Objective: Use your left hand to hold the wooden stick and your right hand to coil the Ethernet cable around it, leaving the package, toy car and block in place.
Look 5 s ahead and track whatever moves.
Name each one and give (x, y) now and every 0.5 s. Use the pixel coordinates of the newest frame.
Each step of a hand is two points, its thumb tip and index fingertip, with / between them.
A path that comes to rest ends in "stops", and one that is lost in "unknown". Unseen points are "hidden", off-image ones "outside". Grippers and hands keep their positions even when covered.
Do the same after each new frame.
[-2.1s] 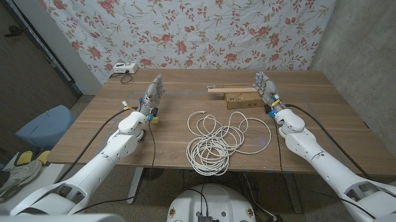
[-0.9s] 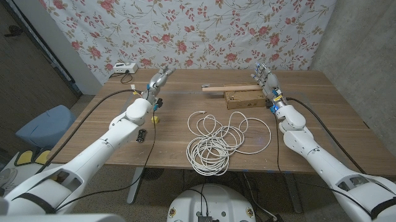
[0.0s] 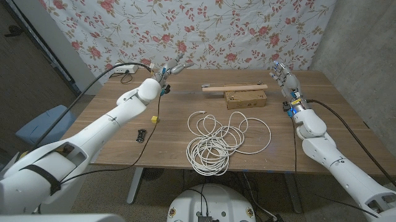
left robot hand: (193, 64)/(184, 53) (202, 65)/(193, 51) (208, 68)/(202, 53) (212, 73)/(210, 57) (214, 78)/(214, 64) (215, 84)/(215, 71) (216, 90)/(215, 77) (214, 93)/(216, 81) (215, 96)/(217, 84) (217, 98)/(220, 85) (217, 99)/(221, 86)
right robot hand: (270, 74)/(275, 62) (274, 77)/(278, 65) (274, 81)/(278, 69) (275, 83)/(279, 72) (276, 83)/(280, 72) (277, 84)/(281, 73) (278, 85)/(283, 74) (280, 86)/(285, 75) (282, 87)/(286, 76) stops

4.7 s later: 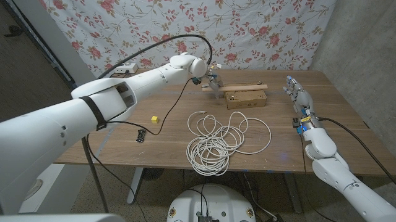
wooden stick: (235, 88) (235, 89) (235, 92) (234, 84) (230, 75) (226, 66) (222, 61) (219, 59) stops
left robot hand: (218, 99)/(221, 86) (217, 99)/(222, 87) (213, 99)/(220, 88) (217, 90)/(221, 83) (217, 82)/(219, 76) (215, 74)/(213, 71) (210, 70)/(207, 71) (206, 68)/(204, 71) (204, 65)/(202, 70) (201, 64)/(200, 68) (200, 64)/(198, 69)
right robot hand: (283, 88)/(288, 77) (284, 88)/(289, 77) (284, 88)/(288, 77) (284, 86)/(287, 75) (282, 85)/(285, 74) (276, 85)/(277, 74) (265, 85)/(264, 75) (249, 84)/(246, 76) (232, 86)/(230, 80) (219, 93)/(217, 86) (209, 101)/(206, 94)

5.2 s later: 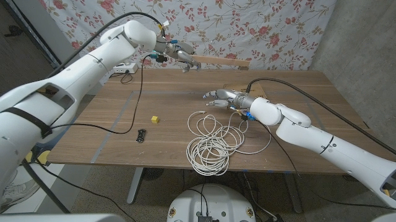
right robot hand: (206, 104)/(203, 97) (202, 109)/(198, 101) (199, 112)/(194, 103) (198, 114)/(192, 106) (198, 116)/(191, 108) (197, 118)/(189, 111) (194, 118)/(188, 114) (191, 117)/(188, 115) (194, 108)/(191, 105) (197, 96)/(196, 93) (207, 83)/(205, 80)

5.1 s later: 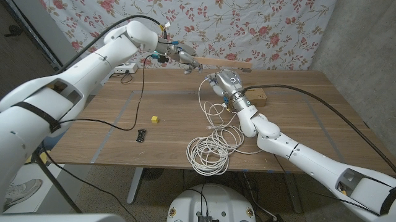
wooden stick: (221, 62) (222, 63) (224, 64) (227, 65) (229, 62) (231, 59) (231, 57) (230, 59) (231, 59) (230, 56) (228, 51)
white Ethernet cable: (221, 138) (222, 135) (222, 133) (223, 130) (223, 128) (223, 125) (224, 121) (225, 118) (226, 117) stops
left robot hand: (201, 66)/(200, 71) (202, 66)/(201, 71) (204, 67)/(202, 72) (207, 68)/(205, 73) (210, 67)/(208, 72) (213, 65)/(212, 70) (211, 64)/(211, 71) (206, 67)/(207, 73) (207, 66)/(208, 72) (206, 63)/(207, 70) (203, 61)/(205, 67)
right robot hand: (209, 81)/(207, 77) (221, 67)/(219, 64) (230, 55)/(228, 51) (235, 44)/(233, 39) (236, 33)/(233, 29) (236, 23)/(234, 18) (240, 16)/(237, 11) (249, 10)/(247, 6) (253, 10)/(250, 6) (255, 17)/(253, 13) (259, 28)/(258, 23)

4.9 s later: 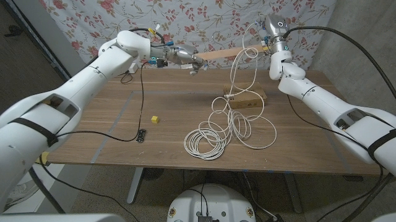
wooden stick: (229, 53) (226, 43) (228, 38) (231, 40) (234, 43) (237, 41) (238, 40) (238, 38) (238, 39) (238, 42) (238, 46)
white Ethernet cable: (226, 116) (226, 113) (226, 112) (227, 112) (227, 113) (229, 113) (231, 113) stops
cardboard package: (245, 96) (245, 96) (245, 96) (245, 96) (245, 96) (246, 96) (255, 97) (264, 97) (265, 100) stops
left robot hand: (204, 62)/(205, 68) (202, 56)/(204, 62) (203, 53)/(205, 60) (207, 53)/(209, 59) (211, 53)/(213, 58) (214, 51)/(216, 56) (215, 49)/(217, 55) (215, 48)/(217, 54) (216, 48)/(218, 54) (217, 51)/(218, 56) (218, 54)/(218, 59)
right robot hand: (259, 26)/(257, 22) (263, 35)/(261, 30) (261, 43)/(259, 38) (261, 60)/(259, 55) (260, 77)/(259, 72) (263, 89)/(263, 85) (272, 97)/(273, 93) (281, 102)/(283, 98) (282, 101)/(285, 97) (279, 85)/(280, 81) (275, 67)/(274, 63)

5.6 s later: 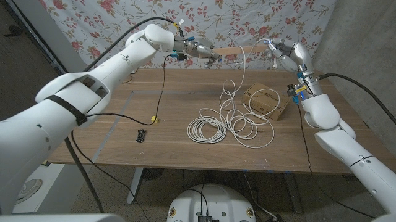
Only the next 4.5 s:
wooden stick: (238, 50) (241, 55) (240, 56) (239, 57) (238, 57) (238, 55) (237, 52) (237, 48) (237, 45) (237, 42)
white Ethernet cable: (231, 113) (231, 112) (230, 110) (230, 109) (230, 109) (231, 109) (233, 109) (236, 110) (238, 109) (242, 107)
right robot hand: (270, 44)/(267, 41) (258, 29)/(256, 25) (251, 15)/(249, 12) (248, 7)/(247, 4) (248, 9)/(247, 6) (249, 20)/(248, 16) (256, 35)/(255, 30) (262, 50)/(262, 45) (265, 64)/(264, 59) (263, 76)/(260, 73)

